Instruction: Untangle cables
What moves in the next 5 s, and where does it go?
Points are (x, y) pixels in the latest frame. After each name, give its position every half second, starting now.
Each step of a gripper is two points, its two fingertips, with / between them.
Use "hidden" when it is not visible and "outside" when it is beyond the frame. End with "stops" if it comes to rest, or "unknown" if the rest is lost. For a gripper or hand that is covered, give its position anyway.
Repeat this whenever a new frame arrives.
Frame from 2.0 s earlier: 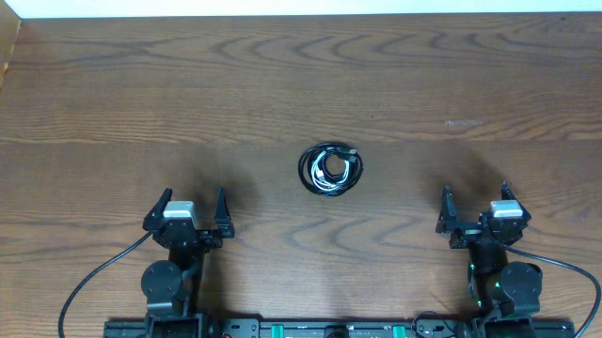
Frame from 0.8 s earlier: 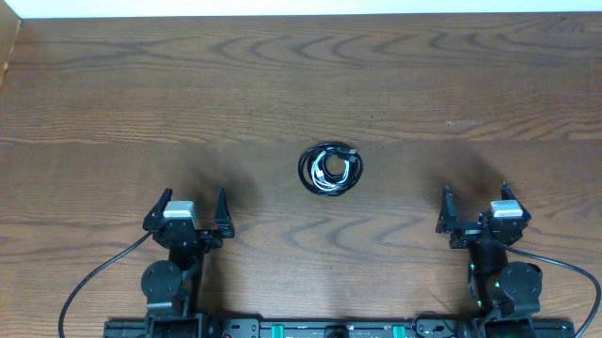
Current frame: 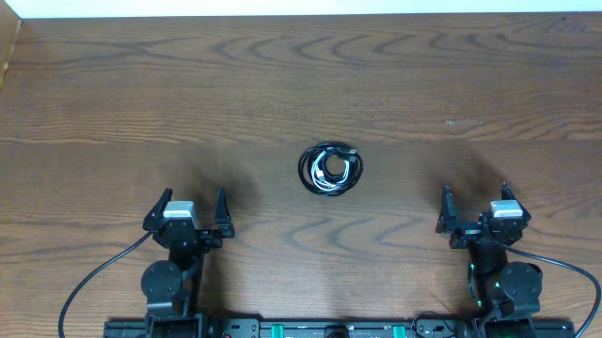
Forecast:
robot's left gripper: (174, 191)/(222, 191) (174, 191)/(222, 191) (174, 191)/(222, 191) (174, 191)/(222, 191) (174, 191)/(222, 191) (180, 189)/(227, 191) (201, 180)/(239, 189) (202, 171)/(240, 162) (259, 149)/(287, 132) (287, 170)/(326, 158) (304, 177)/(336, 167)

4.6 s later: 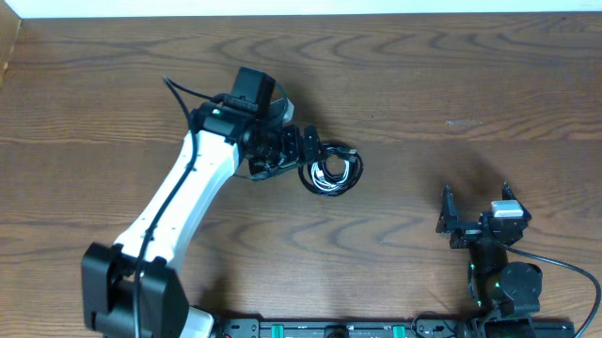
white cable: (330, 171) (330, 171) (330, 171) (330, 171) (327, 156) (345, 142) (352, 138) (348, 141) (348, 154) stops
robot's left gripper: (286, 169)/(326, 157) (310, 178)/(339, 170) (312, 174)/(327, 170) (319, 173)/(320, 173) (334, 121)/(335, 121) (346, 89)/(348, 88) (351, 86)/(353, 86) (332, 88)/(334, 87) (279, 134)/(281, 133) (262, 143)/(289, 132) (254, 148)/(293, 132)
robot's right gripper: (446, 189)/(500, 186) (446, 189)/(500, 186) (446, 189)/(500, 186) (446, 189)/(500, 186) (446, 189)/(500, 186) (446, 189)/(500, 186) (446, 189)/(500, 186) (446, 189)/(500, 186) (446, 189)/(500, 186) (423, 196)/(467, 185) (422, 191)/(466, 168)

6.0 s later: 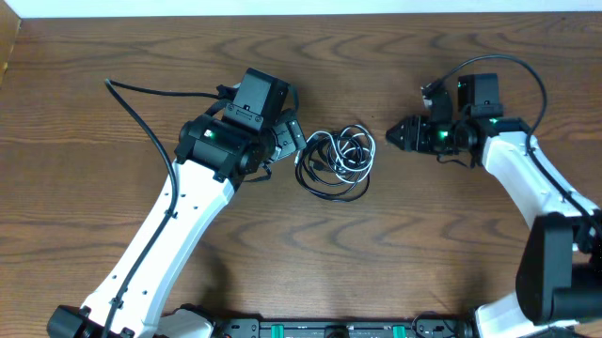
black cable: (332, 166) (332, 166) (331, 166) (341, 155) (358, 140) (362, 144) (363, 154) (364, 165) (349, 154) (335, 144) (346, 142)
white cable: (345, 152) (344, 153) (341, 155) (349, 144) (367, 126) (365, 127) (361, 138) (357, 153) (338, 144) (319, 134) (338, 131)
robot's left gripper: (252, 150)/(293, 133) (252, 150)/(293, 133) (252, 150)/(293, 133) (252, 150)/(293, 133) (252, 150)/(293, 133) (252, 150)/(293, 134) (252, 152)/(293, 135) (252, 151)/(293, 135) (268, 141)/(310, 133) (269, 133)/(309, 133) (292, 142)/(323, 147)
robot's right gripper: (388, 134)/(405, 137) (368, 137)/(381, 140) (362, 140)/(371, 142) (363, 140)/(363, 140) (384, 88)/(384, 88) (377, 90)/(377, 90) (339, 90)/(339, 90) (354, 107)/(354, 107) (324, 98)/(324, 98) (335, 95)/(335, 95) (343, 82)/(343, 82)

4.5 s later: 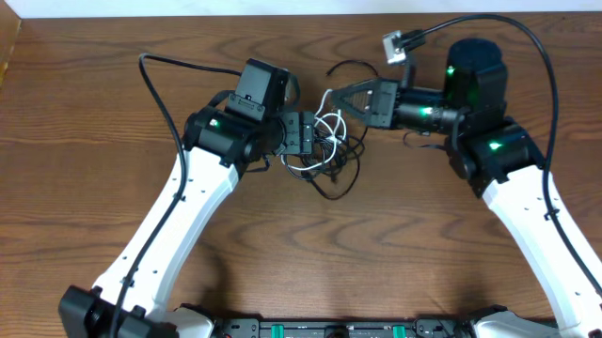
black cable: (335, 144) (346, 142) (354, 140) (354, 139) (355, 139) (349, 142) (338, 143) (330, 147) (315, 138) (326, 148) (331, 160)
white cable: (319, 134) (338, 131) (353, 129) (353, 115) (352, 114) (344, 122) (340, 128) (339, 149) (307, 151) (337, 169) (331, 170)
robot's left gripper: (269, 133)/(309, 133) (292, 142)/(323, 147) (315, 152)/(344, 165) (318, 153)/(347, 167) (320, 151)/(343, 162) (327, 153)/(334, 156) (278, 156)/(280, 156) (253, 153)/(255, 153) (298, 142)/(300, 142) (355, 159)/(357, 159) (345, 134)/(346, 135)
robot's right gripper: (335, 95)/(335, 95) (343, 82)/(343, 82) (361, 76)/(361, 76) (362, 69)/(362, 69) (359, 66)/(359, 66) (348, 72)/(348, 72) (390, 80)/(390, 80) (479, 120)/(479, 120) (411, 112)/(437, 124) (364, 133)/(397, 140) (358, 149)/(369, 151)

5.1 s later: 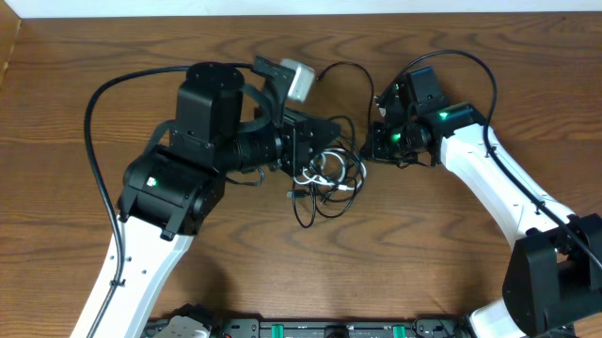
black cable: (332, 162) (324, 159) (317, 155) (316, 151) (315, 151) (311, 152) (307, 154) (315, 154) (316, 153) (317, 150) (317, 146)
white cable: (329, 170) (304, 167) (288, 166) (285, 164) (286, 165) (287, 170) (288, 175) (287, 176) (290, 172) (294, 165) (298, 159)
robot's left gripper: (337, 128)/(339, 128) (309, 123)/(311, 123) (316, 100)/(318, 100) (331, 95)/(333, 95) (311, 122)/(312, 122) (258, 136)/(259, 135) (241, 140)/(250, 137) (208, 154)/(228, 141) (200, 159)/(223, 142) stops
robot's right gripper: (361, 152)/(362, 152) (353, 140)/(358, 141) (313, 143)/(324, 145) (303, 141)/(316, 144) (319, 137)/(319, 137) (368, 86)/(368, 86) (326, 138)/(349, 136) (271, 182)/(295, 175) (287, 186)/(311, 182) (300, 178)/(301, 177) (301, 147)/(301, 147)

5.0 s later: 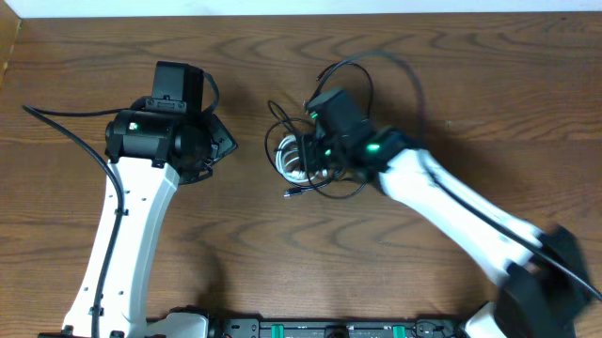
black cable: (317, 146) (310, 142) (312, 138) (319, 131) (321, 142) (317, 163) (316, 166) (316, 166) (317, 164) (322, 157) (327, 153)
white cable: (298, 159) (302, 143) (303, 134) (314, 118) (330, 135) (348, 173) (354, 181) (357, 183) (358, 176) (355, 154) (352, 136)
robot's left gripper: (202, 160)/(226, 143) (255, 139)/(278, 129) (265, 136)/(275, 132) (250, 141)/(253, 140) stops
robot's right gripper: (301, 147)/(301, 147) (300, 125)/(300, 125) (281, 109)/(281, 109) (328, 104)/(328, 104) (333, 118)/(334, 118) (327, 131)/(344, 132) (333, 155)/(361, 155) (348, 178)/(372, 176) (355, 173)/(355, 173) (342, 85)/(342, 85) (330, 78)/(330, 78)

